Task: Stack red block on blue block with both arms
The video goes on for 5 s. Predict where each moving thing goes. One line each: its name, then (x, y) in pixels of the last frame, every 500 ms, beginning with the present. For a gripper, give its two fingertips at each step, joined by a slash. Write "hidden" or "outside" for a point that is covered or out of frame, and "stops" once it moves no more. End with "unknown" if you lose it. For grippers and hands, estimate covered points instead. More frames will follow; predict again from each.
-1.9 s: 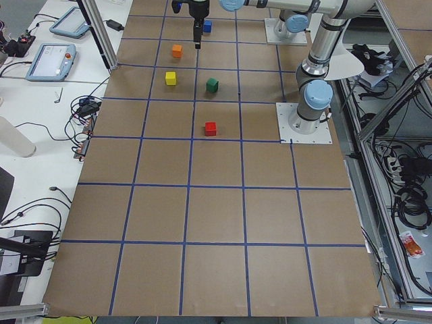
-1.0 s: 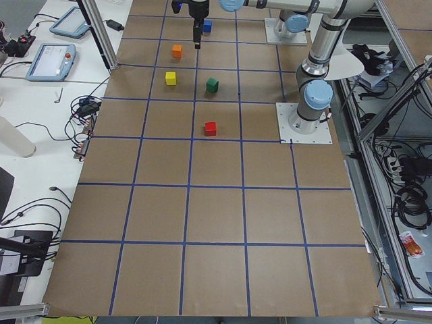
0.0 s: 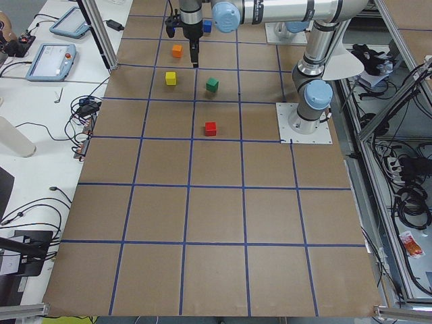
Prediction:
red block: (211, 129) (211, 129) (211, 129) (211, 129) (210, 126) (209, 123) (209, 120) (205, 89) (204, 65) (202, 64) (200, 64)
robot's left gripper: (196, 64)/(197, 50) (197, 98)/(196, 83) (207, 128)/(205, 113) (211, 134)/(210, 119) (211, 136)/(211, 120) (208, 135)/(208, 126) (207, 126)/(206, 117) (202, 93)/(202, 85) (202, 72)/(202, 65) (199, 64)/(200, 57) (197, 67)/(197, 60)

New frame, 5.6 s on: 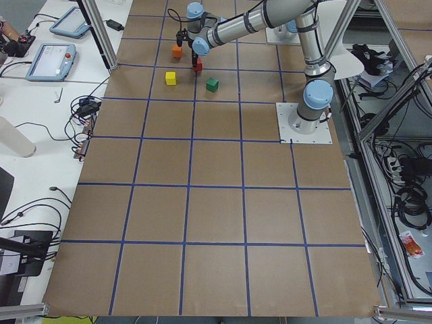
robot's left gripper: (195, 67)/(196, 57) (185, 62)/(186, 50) (193, 53)/(196, 38) (201, 48)/(204, 34) (200, 51)/(203, 37) (203, 53)/(206, 39) stops
robot's right gripper: outside outside (201, 16)/(200, 7) (198, 41)/(194, 32) (199, 56)/(194, 46) (201, 63)/(196, 54) (201, 66)/(197, 57) (202, 67)/(198, 59) (201, 66)/(198, 61) (197, 43)/(195, 37) (198, 18)/(198, 13)

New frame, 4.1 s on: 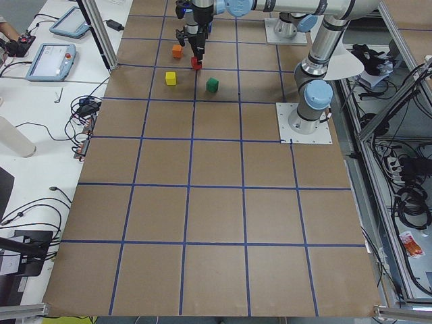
red block: (196, 63) hidden hidden hidden hidden hidden hidden hidden hidden hidden (207, 20)
robot's right gripper: (200, 65)/(198, 59) (196, 37)/(195, 32) (199, 16)/(199, 11) (205, 10)/(205, 6) (207, 15)/(208, 10) (208, 16)/(209, 11) (209, 18)/(209, 13) (210, 19)/(210, 14) (211, 20)/(211, 15) (210, 19)/(211, 11) (208, 4)/outside

